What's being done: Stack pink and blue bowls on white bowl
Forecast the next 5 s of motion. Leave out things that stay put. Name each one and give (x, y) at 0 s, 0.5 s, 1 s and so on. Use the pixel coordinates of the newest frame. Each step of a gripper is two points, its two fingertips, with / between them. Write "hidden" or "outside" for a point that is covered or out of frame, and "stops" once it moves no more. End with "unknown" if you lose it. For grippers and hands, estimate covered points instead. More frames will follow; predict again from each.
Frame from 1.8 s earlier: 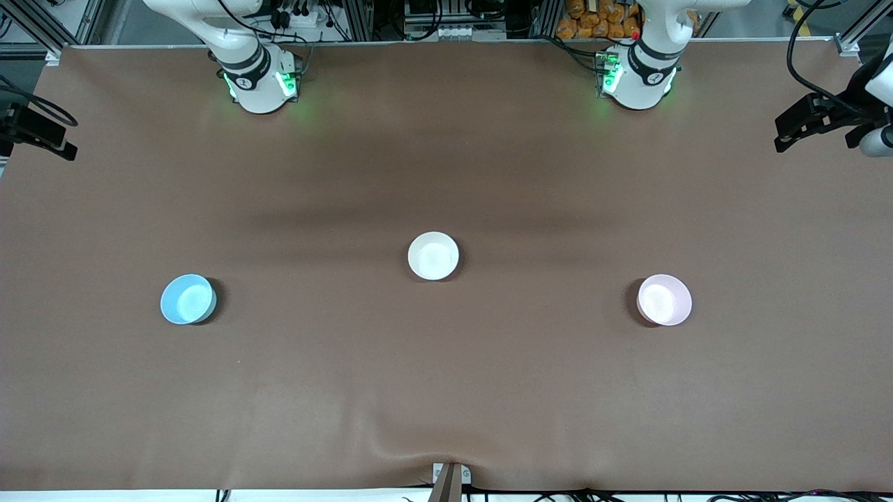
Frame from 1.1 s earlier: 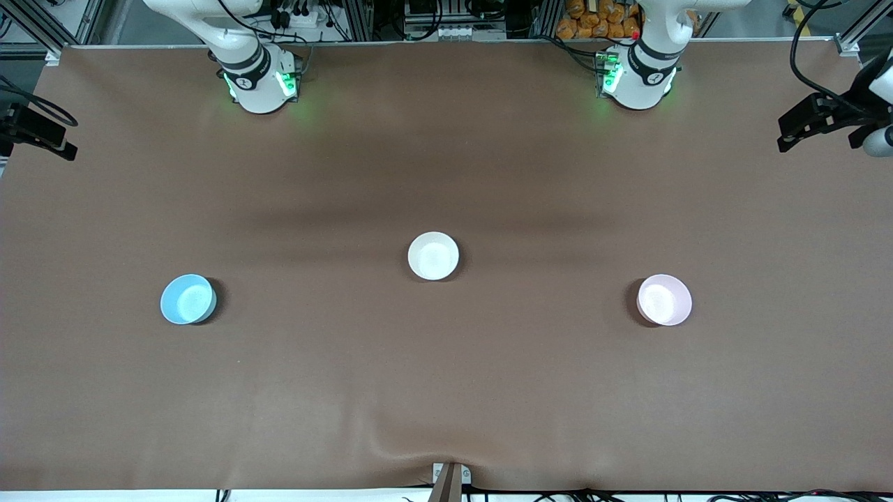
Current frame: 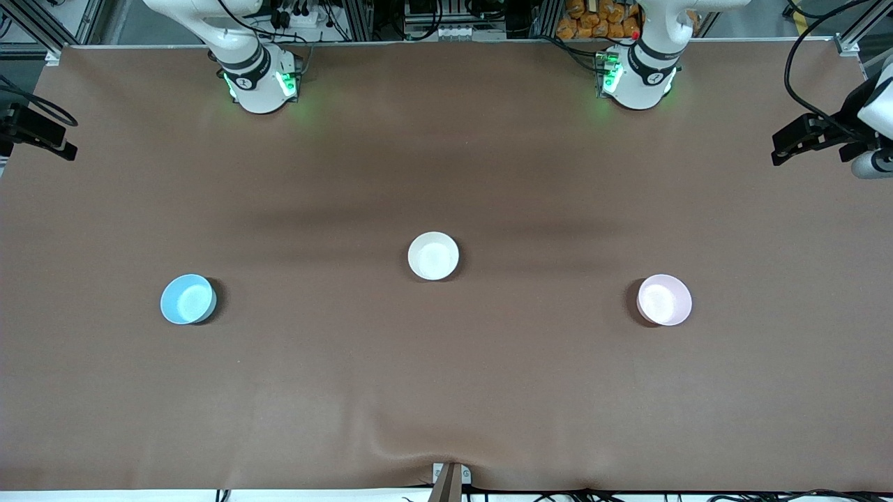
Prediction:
pink bowl: (664, 300) (664, 300) (664, 300) (664, 300) (664, 300) (664, 300) (664, 300) (652, 295) (584, 267) (502, 235) (458, 227)
robot's left gripper: (776, 161)/(838, 156) (773, 176)/(832, 171) (754, 212)/(808, 207) (709, 262)/(752, 257) (698, 290)/(733, 284) (686, 298)/(714, 293) (679, 299)/(694, 296) (674, 297)/(675, 296) (624, 260)/(626, 260) (528, 223)/(529, 223) (468, 232)/(469, 232)
robot's right gripper: (13, 151)/(73, 154) (13, 151)/(73, 154) (13, 151)/(72, 154) (13, 151)/(72, 154) (13, 151)/(72, 154) (12, 154)/(72, 158) (7, 166)/(66, 171) (12, 184)/(70, 188) (22, 197)/(79, 202) (31, 211)/(83, 218) (60, 233)/(105, 243)

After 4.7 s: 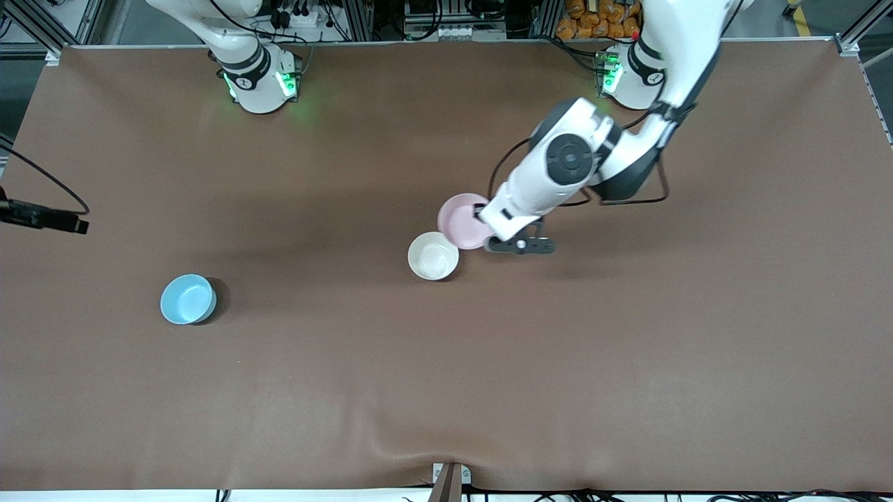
pink bowl: (466, 220) (452, 232) (439, 243) (430, 252) stops
blue bowl: (188, 300) (188, 300) (188, 300) (189, 299) (192, 297) (195, 296) (202, 292) (256, 277) (360, 253) (396, 250) (432, 247)
robot's left gripper: (491, 223)/(493, 223) (462, 242)/(463, 242) (454, 249)/(455, 249) (453, 249)/(454, 249) (450, 253)/(457, 253) (489, 262)/(529, 257) (626, 229)/(679, 223) (728, 201)/(788, 197) (761, 190)/(823, 186) (761, 185)/(823, 183) (765, 181)/(828, 179)
robot's right gripper: (35, 218)/(84, 227) (70, 245)/(113, 254) (103, 276)/(142, 285) (139, 279)/(173, 288) (156, 283)/(185, 291) (176, 288)/(178, 289) (172, 285)/(173, 285) (231, 268)/(232, 268) (348, 239)/(349, 239) (394, 230)/(395, 231) (413, 235)/(414, 236)

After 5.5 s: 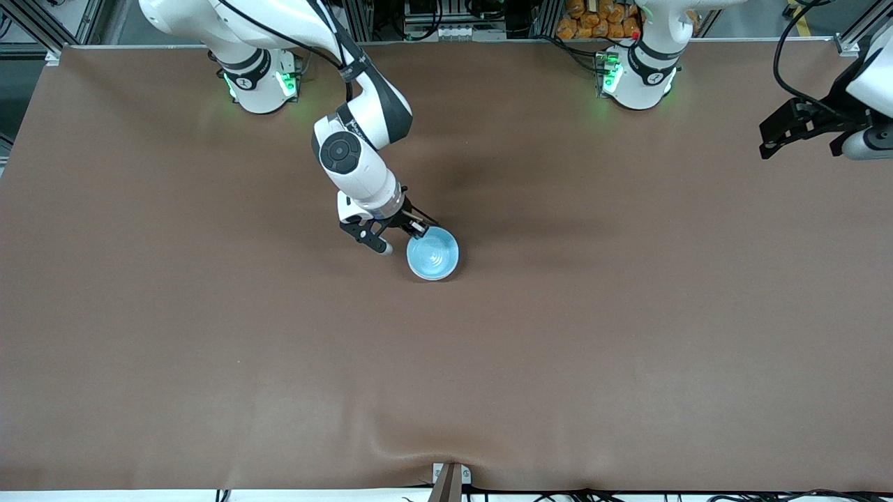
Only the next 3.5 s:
robot's right gripper: (413, 232)/(418, 235) (388, 238)/(412, 254) (270, 235)/(304, 250) (201, 230)/(237, 246) (143, 226)/(182, 237) (76, 195)/(124, 200) (58, 160)/(115, 162) (52, 161)/(109, 165)

